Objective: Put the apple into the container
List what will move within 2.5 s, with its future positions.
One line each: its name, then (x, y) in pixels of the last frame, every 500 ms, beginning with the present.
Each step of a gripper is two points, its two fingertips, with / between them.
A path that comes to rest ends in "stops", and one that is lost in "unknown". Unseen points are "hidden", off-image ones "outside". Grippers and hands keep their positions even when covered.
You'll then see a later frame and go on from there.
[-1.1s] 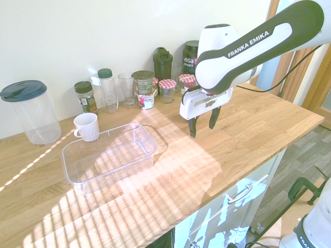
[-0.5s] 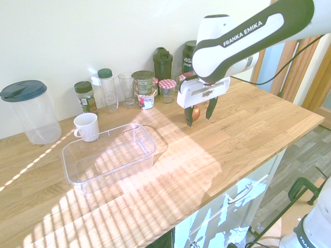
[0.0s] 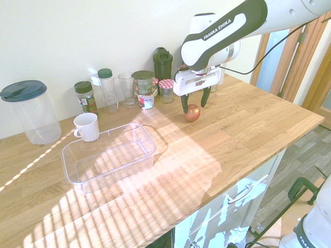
red apple: (192, 113) (192, 113) (189, 107) (179, 106) (145, 129) (117, 147)
robot gripper: (186, 113)/(202, 107) (184, 116)/(200, 110) (181, 112)/(196, 105) (170, 112)/(186, 105) (135, 136)/(152, 127) (107, 155)/(126, 144)

